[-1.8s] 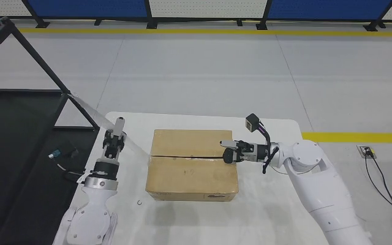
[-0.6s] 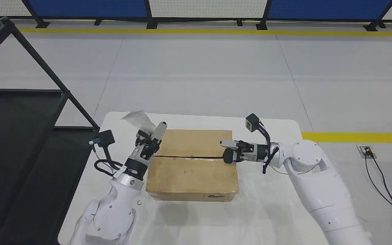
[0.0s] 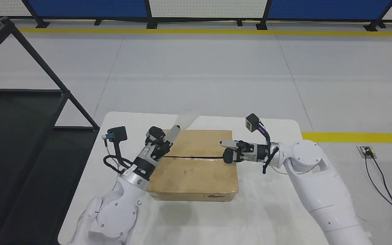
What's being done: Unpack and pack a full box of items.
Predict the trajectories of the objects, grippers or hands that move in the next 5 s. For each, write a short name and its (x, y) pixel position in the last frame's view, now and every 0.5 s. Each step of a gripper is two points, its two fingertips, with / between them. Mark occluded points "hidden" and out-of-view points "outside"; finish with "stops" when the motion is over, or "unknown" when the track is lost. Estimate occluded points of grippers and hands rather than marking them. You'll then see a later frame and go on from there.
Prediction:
clear tape strip: (168, 135) (184, 141) (192, 143) (193, 145) (194, 147) (194, 151) (193, 158) (187, 169) (184, 176) stops
robot's left gripper: (157, 130)/(178, 127) (168, 131)/(192, 129) (174, 134)/(199, 132) (177, 134)/(202, 133) (177, 135)/(203, 134) (180, 136)/(205, 135) (182, 139)/(208, 140) (182, 140)/(209, 140) (165, 128)/(189, 128) (97, 146)/(103, 144) (91, 154)/(94, 152)
robot's right gripper: (221, 142)/(225, 155) (221, 142)/(225, 155) (221, 142)/(225, 155) (221, 142)/(224, 155) (232, 143)/(233, 158) (242, 151)/(235, 165) (244, 147)/(234, 164) (233, 155)/(231, 162) (234, 153)/(232, 163) (229, 179)/(233, 169) (222, 196)/(229, 166)

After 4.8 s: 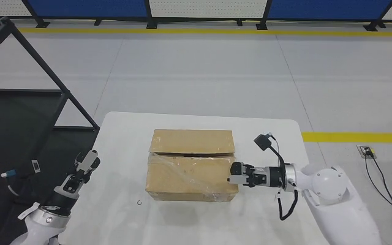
clear tape strip: (184, 176) (184, 176) (184, 176) (184, 176) (184, 176) (185, 175) (186, 175) (186, 174) (185, 170) (184, 163) (185, 155)
robot's left gripper: (91, 154)/(94, 152) (94, 153)/(97, 150) (97, 153)/(101, 150) (97, 153)/(101, 150) (97, 153)/(101, 150) (97, 153)/(101, 150) (97, 153)/(101, 150) (97, 153)/(101, 150) (100, 152)/(104, 150) (105, 149)/(113, 147) (115, 144)/(122, 143)
robot's right gripper: (229, 180)/(232, 169) (221, 226)/(234, 180) (217, 221)/(236, 173) (218, 223)/(234, 180) (215, 212)/(227, 180) (217, 198)/(222, 186) (216, 190)/(216, 190) (214, 187)/(214, 187) (210, 183)/(210, 183) (209, 176)/(209, 176) (208, 174)/(209, 174)

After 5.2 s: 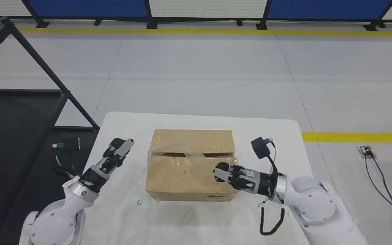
clear tape strip: (186, 151) (188, 146) (190, 143) (191, 147) (192, 149) (193, 152) (193, 154) (192, 156) stops
robot's left gripper: (123, 141)/(131, 141) (133, 143)/(142, 144) (148, 143)/(155, 140) (152, 143)/(160, 140) (157, 145)/(166, 142) (158, 147)/(168, 143) (160, 147)/(170, 144) stops
robot's right gripper: (212, 170)/(212, 170) (214, 165)/(214, 165) (219, 150)/(219, 150) (225, 150)/(225, 151) (226, 154)/(226, 154) (229, 155)/(229, 155) (231, 157)/(231, 157) (235, 151)/(233, 166) (249, 141)/(244, 157) (270, 144)/(257, 153) (255, 169)/(256, 155)

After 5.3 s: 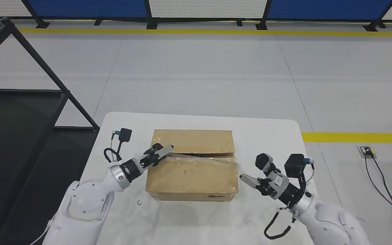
robot's left gripper: (162, 148)/(172, 146) (162, 148)/(173, 146) (162, 148)/(172, 146) (162, 148)/(173, 147) (161, 147)/(171, 146) (160, 146)/(169, 145) (159, 146)/(167, 144) (161, 145)/(167, 145) (166, 151)/(169, 147) (168, 148)/(172, 142) (170, 148)/(175, 142)
robot's right gripper: (240, 178)/(259, 155) (230, 182)/(258, 156) (224, 174)/(246, 155) (229, 163)/(230, 162) (224, 156)/(224, 156) (228, 151)/(228, 151) (231, 150)/(231, 150) (230, 152)/(230, 152) (227, 151)/(227, 151) (229, 152)/(229, 152) (232, 151)/(232, 151)

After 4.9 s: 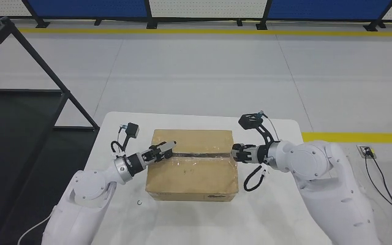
robot's left gripper: (169, 147)/(174, 142) (170, 148)/(175, 143) (170, 149)/(176, 143) (171, 149)/(177, 143) (171, 150)/(177, 144) (170, 150)/(176, 145) (171, 149)/(176, 144) (171, 149)/(176, 144) (169, 149)/(175, 145) (163, 145)/(166, 140) (150, 141)/(148, 136)
robot's right gripper: (231, 151)/(231, 151) (231, 150)/(231, 150) (229, 150)/(234, 149) (232, 152)/(233, 152) (233, 152)/(234, 152) (230, 152)/(239, 151) (231, 138)/(248, 137) (226, 156)/(226, 156) (223, 150)/(223, 150) (218, 151)/(218, 151) (210, 149)/(210, 149)

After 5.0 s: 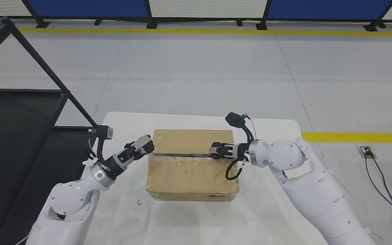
robot's left gripper: (150, 141)/(148, 136) (149, 145)/(146, 141) (148, 146)/(144, 141) (146, 146)/(142, 141) (143, 146)/(138, 142) (137, 146)/(130, 142) (133, 147)/(124, 143) (129, 150)/(118, 146) (116, 155)/(100, 153) (116, 158)/(100, 157) (121, 157)/(107, 156)
robot's right gripper: (210, 149)/(210, 149) (211, 153)/(212, 153) (211, 150)/(212, 151) (203, 153)/(203, 153) (201, 151)/(201, 151) (192, 151)/(193, 151) (182, 153)/(183, 153) (170, 154)/(171, 154) (160, 155)/(160, 155) (152, 155)/(152, 155) (180, 150)/(180, 150)

